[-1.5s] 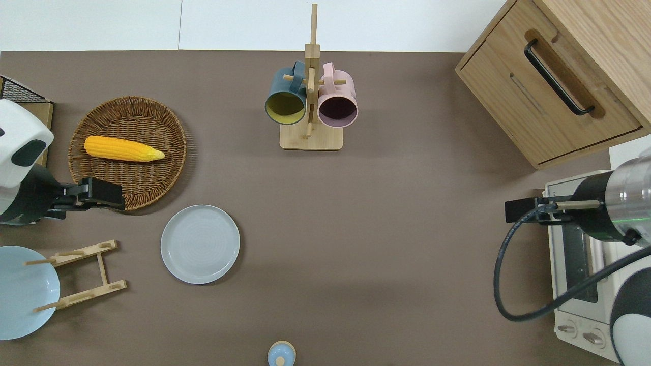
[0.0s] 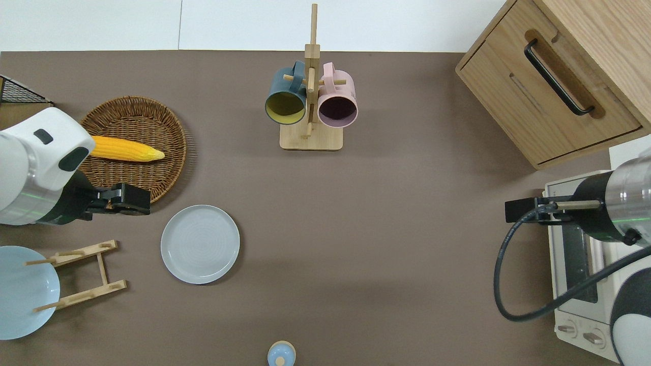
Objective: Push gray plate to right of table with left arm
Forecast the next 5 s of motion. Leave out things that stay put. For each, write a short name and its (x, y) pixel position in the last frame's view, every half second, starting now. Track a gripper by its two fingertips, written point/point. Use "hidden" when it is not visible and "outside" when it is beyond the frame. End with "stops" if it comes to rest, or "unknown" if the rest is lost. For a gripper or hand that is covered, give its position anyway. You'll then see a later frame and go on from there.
gray plate: (200, 244) (200, 244) (200, 244) (200, 244) (200, 244) (200, 244) (202, 254) (204, 255) (217, 254) (242, 256) (276, 257)
robot's left gripper: (146, 209)/(93, 215) (171, 222)/(125, 228) (175, 238)/(134, 243) (176, 248)/(139, 254) (179, 259)/(149, 264) (180, 263)/(153, 268) (170, 264)/(166, 265) (169, 264)/(168, 264) (186, 264)/(184, 265) (207, 266)/(206, 267) (246, 271)/(245, 271)

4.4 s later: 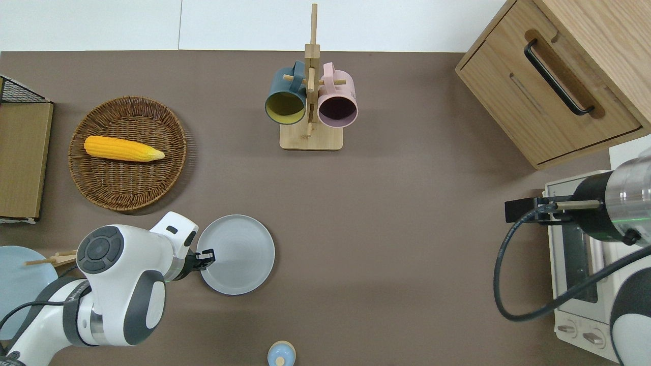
gray plate: (235, 255) (269, 257) (302, 259) (335, 265) (352, 263) (372, 263) (390, 263) stops
robot's left gripper: (202, 266)/(201, 266) (237, 270)/(236, 270) (272, 275)/(271, 275) (304, 281)/(303, 281) (320, 280)/(319, 280) (343, 281)/(342, 282) (361, 281)/(359, 282) (371, 273)/(352, 284) (365, 266)/(335, 287) (310, 251)/(274, 272) (240, 227)/(200, 239)

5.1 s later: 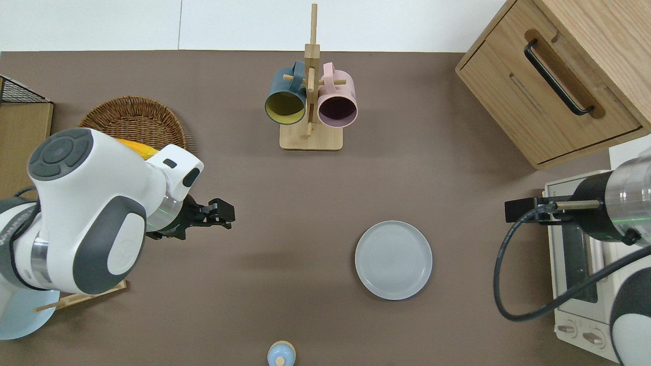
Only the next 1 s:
robot's left gripper: (227, 224)/(185, 235) (183, 216)/(134, 221) (144, 214)/(90, 211)

